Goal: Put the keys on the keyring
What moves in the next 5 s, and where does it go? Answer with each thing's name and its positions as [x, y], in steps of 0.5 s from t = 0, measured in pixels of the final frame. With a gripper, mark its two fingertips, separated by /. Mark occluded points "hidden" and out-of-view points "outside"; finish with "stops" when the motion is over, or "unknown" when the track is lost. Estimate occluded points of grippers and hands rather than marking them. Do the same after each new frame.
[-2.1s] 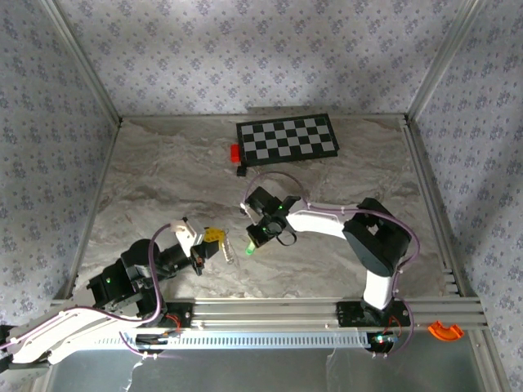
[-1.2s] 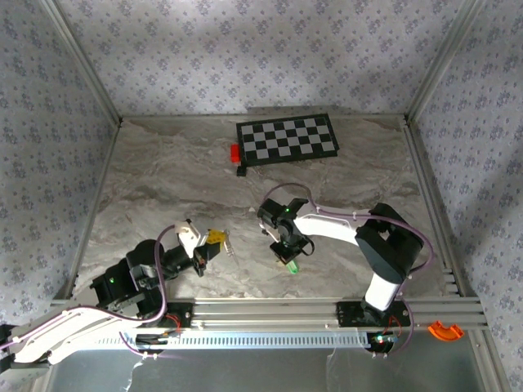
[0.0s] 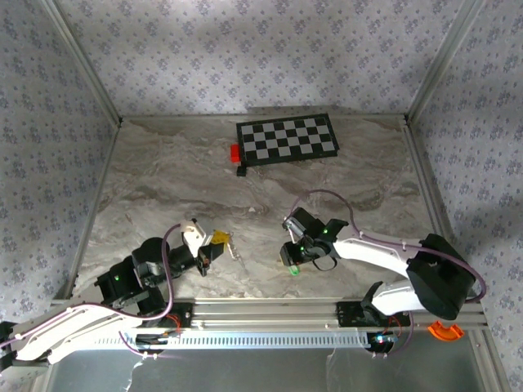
key with green tag: [293, 267] [293, 267] [293, 267] [298, 272] [301, 274] stops
robot's right gripper: [285, 259]/[294, 256] [287, 259]/[292, 257] [289, 257]/[289, 257] [300, 263]/[301, 263] [304, 268]/[304, 268] [297, 267]/[306, 262] [302, 269]/[317, 267] [299, 268]/[308, 267] [302, 269]/[307, 269] [305, 267]/[306, 267] [307, 274]/[307, 274]

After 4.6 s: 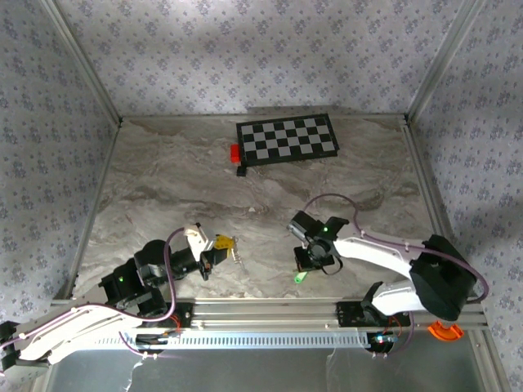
robot's right gripper: [305, 267]/[306, 267] [306, 274]/[306, 274] [306, 274]/[307, 274] [301, 271]/[315, 267] [306, 280]/[317, 280] [302, 275]/[309, 276] [309, 276]/[309, 276] [308, 268]/[308, 268] [308, 266]/[308, 266] [308, 267]/[313, 264] [305, 266]/[321, 262]

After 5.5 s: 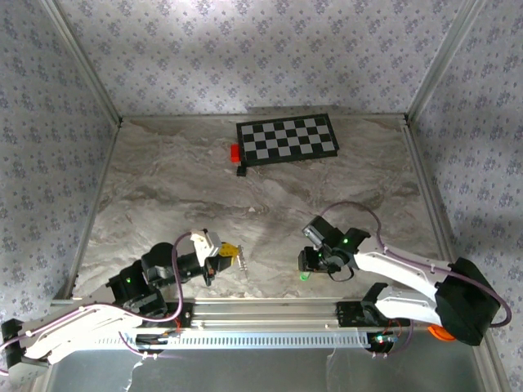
robot's right gripper: [303, 266]/[315, 267] [304, 265]/[313, 265] [306, 266]/[314, 266] [307, 262]/[310, 262] [311, 260]/[311, 260] [304, 254]/[304, 254] [307, 258]/[307, 258] [306, 258]/[307, 257] [297, 259]/[313, 251] [300, 260]/[314, 257] [301, 262]/[311, 258]

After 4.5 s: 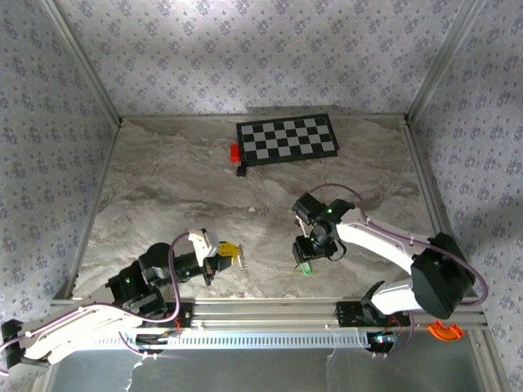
key with green tag: [305, 265] [305, 265] [305, 265] [305, 265] [305, 265] [305, 265] [305, 265] [304, 264] hidden [285, 252] [279, 250]
robot's right gripper: [300, 260]/[314, 257] [301, 262]/[311, 258] [299, 263]/[307, 258] [299, 262]/[304, 258] [300, 261]/[303, 259] [300, 260]/[304, 258] [300, 259]/[304, 257] [302, 258]/[302, 258] [294, 249]/[294, 249] [286, 247]/[286, 246] [281, 247]/[281, 247]

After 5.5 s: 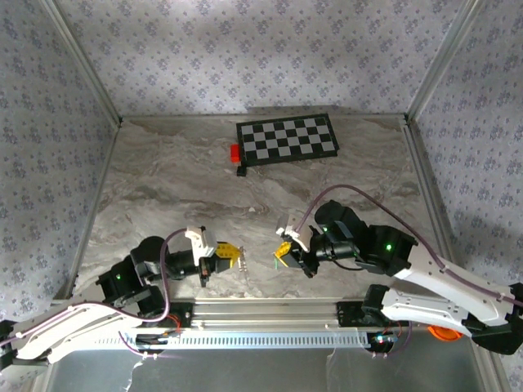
key with green tag: [275, 261] [271, 262] [267, 264] [264, 263] [260, 262] [258, 262] stops
metal keyring holder: [242, 262] [246, 266] [250, 269] [251, 269] stops
robot's left gripper: [240, 251]/[240, 251] [245, 259]/[245, 259] [247, 258]/[247, 258] [248, 259]/[248, 259] [249, 259]/[249, 259] [249, 257]/[249, 257] stops
robot's right gripper: [277, 255]/[277, 255] [272, 259]/[272, 259] [267, 259]/[267, 259] [263, 259]/[263, 259] [261, 260]/[261, 260] stops

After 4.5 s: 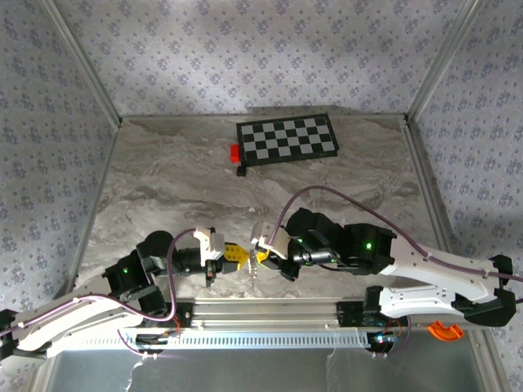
key with green tag: [257, 260] [255, 261] [258, 263] [269, 265] hidden [266, 255] [264, 254] [260, 252] [258, 251] stops
robot's right gripper: [259, 257]/[259, 257] [259, 258]/[259, 257] [255, 255]/[255, 254] [269, 258]/[269, 258] [274, 265]/[274, 265] [269, 255]/[269, 255] [266, 251]/[266, 251] stops

